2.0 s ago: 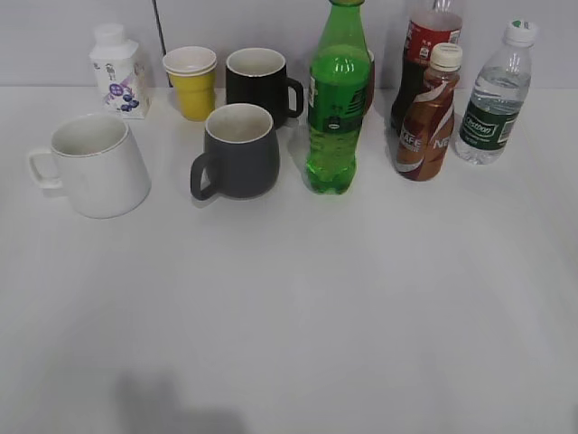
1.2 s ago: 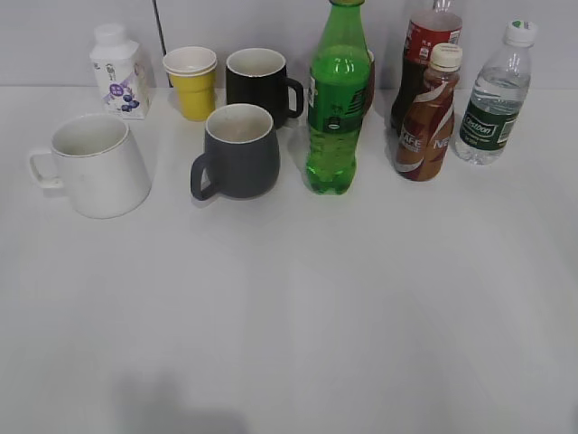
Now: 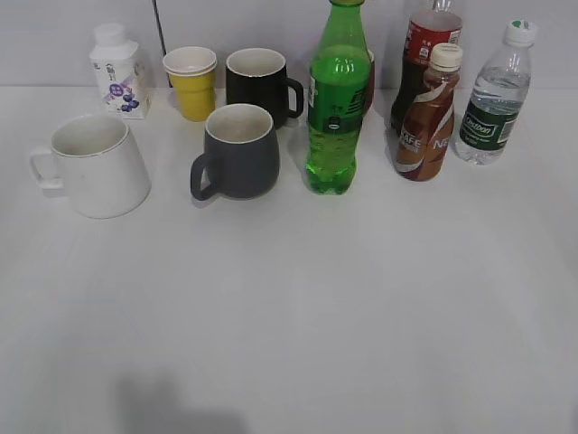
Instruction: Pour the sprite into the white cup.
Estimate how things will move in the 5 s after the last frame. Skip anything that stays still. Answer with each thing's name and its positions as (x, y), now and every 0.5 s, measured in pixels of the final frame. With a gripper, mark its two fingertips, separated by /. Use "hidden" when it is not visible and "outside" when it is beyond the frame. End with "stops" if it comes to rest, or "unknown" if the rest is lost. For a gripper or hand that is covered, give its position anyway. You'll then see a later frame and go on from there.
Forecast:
white mug: (96, 166) (96, 166) (96, 166) (94, 167) (92, 169) (90, 169) (73, 134) (59, 106) (57, 101) (97, 138) (137, 175)
robot's left gripper: outside outside outside/(15, 164) (13, 176)/(34, 178) (28, 163)/(46, 164) (34, 142)/(38, 142) (11, 85)/(15, 86) outside outside outside (79, 106)/(83, 109)
robot's right gripper: outside outside outside outside outside outside outside (571, 14)/outside (361, 130)/(407, 108) (317, 110)/(360, 96) (310, 108)/(336, 97)

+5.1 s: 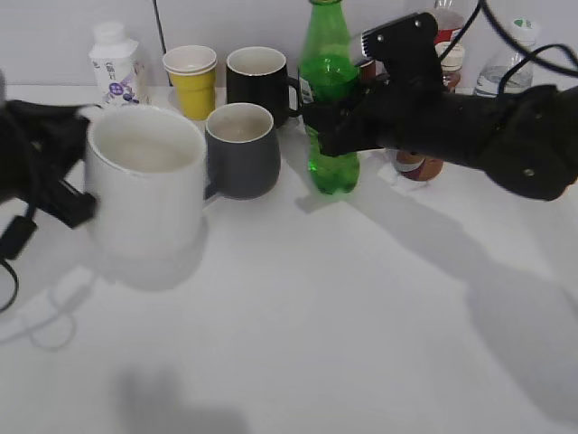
white mug: (144, 181) (194, 212) (196, 213) (196, 213) (196, 214) (196, 215) (196, 215) (181, 167) (80, 124) (124, 149) (126, 163)
green Sprite bottle: (330, 99) (305, 71) (300, 87) (302, 76) (300, 66) (297, 57) (294, 56) (312, 64) (330, 91) (332, 98) (334, 100)
robot's left gripper: (100, 119)/(104, 122) (157, 145)/(161, 147) (156, 145)/(159, 148) (156, 145)/(159, 148) (156, 145)/(159, 147) (155, 146)/(159, 149) (155, 146)/(159, 149) (138, 120)/(142, 122) (19, 97)/(23, 98) (74, 124)/(77, 124) (73, 142)/(79, 143)
robot's right gripper: (310, 111)/(336, 97) (304, 95)/(318, 54) (305, 103)/(306, 58) (305, 81)/(301, 35) (303, 53)/(297, 6) (301, 49)/(295, 1) (296, 65)/(296, 16) (296, 95)/(321, 63) (307, 103)/(338, 88) (308, 108)/(339, 95) (308, 108)/(339, 96)

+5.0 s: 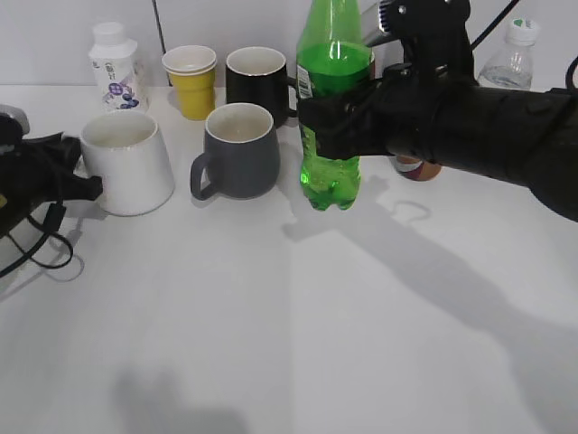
green Sprite bottle: (333, 99) (346, 101) (358, 102) stops
robot's left gripper: (74, 138)/(79, 139) (54, 165)/(74, 168) (8, 154)/(32, 159) outside/(16, 139) outside/(21, 140) outside outside stops
robot's right gripper: (308, 108)/(339, 95) (308, 106)/(340, 95) (348, 108)/(378, 103) (335, 116)/(367, 106) (330, 110)/(374, 95) outside (555, 12)/outside outside stops

